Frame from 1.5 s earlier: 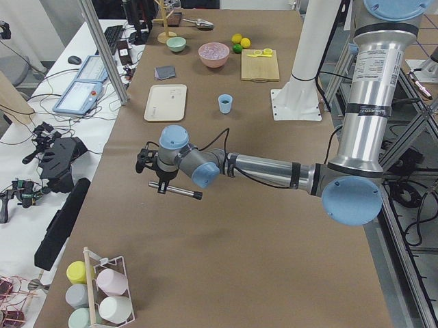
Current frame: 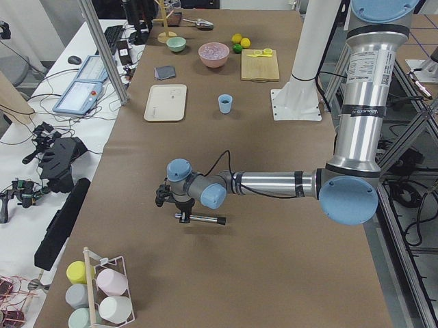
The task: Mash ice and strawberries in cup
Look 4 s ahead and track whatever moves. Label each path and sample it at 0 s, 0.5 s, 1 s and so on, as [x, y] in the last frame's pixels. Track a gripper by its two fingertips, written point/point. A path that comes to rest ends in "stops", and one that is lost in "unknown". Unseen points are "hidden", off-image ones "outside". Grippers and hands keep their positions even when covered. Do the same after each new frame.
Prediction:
robot's left gripper: [188, 222]/[189, 216] [189, 225]/[190, 219] [184, 230]/[188, 213] [152, 223]/[160, 203] [136, 219]/[144, 199] [136, 213]/[145, 192] [152, 223]/[161, 202] [161, 230]/[169, 208] [161, 231]/[170, 209]
robot's right gripper: [212, 11]/[215, 6] [212, 11]/[215, 6] [212, 11]/[215, 5] [212, 11]/[215, 5] [211, 11]/[214, 5] [211, 11]/[214, 6] [214, 13]/[217, 8] [220, 15]/[223, 10] [222, 14]/[225, 9]

